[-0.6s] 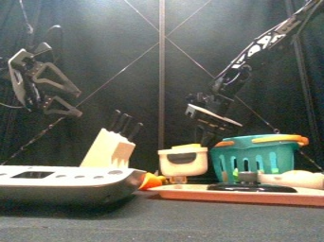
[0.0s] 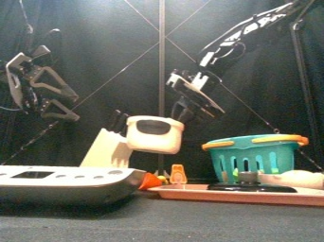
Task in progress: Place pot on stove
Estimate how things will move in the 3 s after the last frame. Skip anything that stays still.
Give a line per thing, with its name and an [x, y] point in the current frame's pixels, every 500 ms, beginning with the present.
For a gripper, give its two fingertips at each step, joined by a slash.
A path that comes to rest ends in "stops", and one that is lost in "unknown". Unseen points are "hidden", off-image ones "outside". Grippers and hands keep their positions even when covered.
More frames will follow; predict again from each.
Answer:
cream pot with gray handles: [154, 135] [120, 136] [89, 137] [81, 137] [78, 139] stops
left gripper: [78, 100]/[79, 119] [74, 108]/[73, 127] [71, 114]/[69, 134] stops
right gripper: [171, 126]/[175, 128] [141, 130]/[145, 133] [115, 134]/[120, 137] [110, 135]/[115, 139] [107, 138]/[113, 143] [106, 135]/[118, 146] [105, 132]/[120, 148]

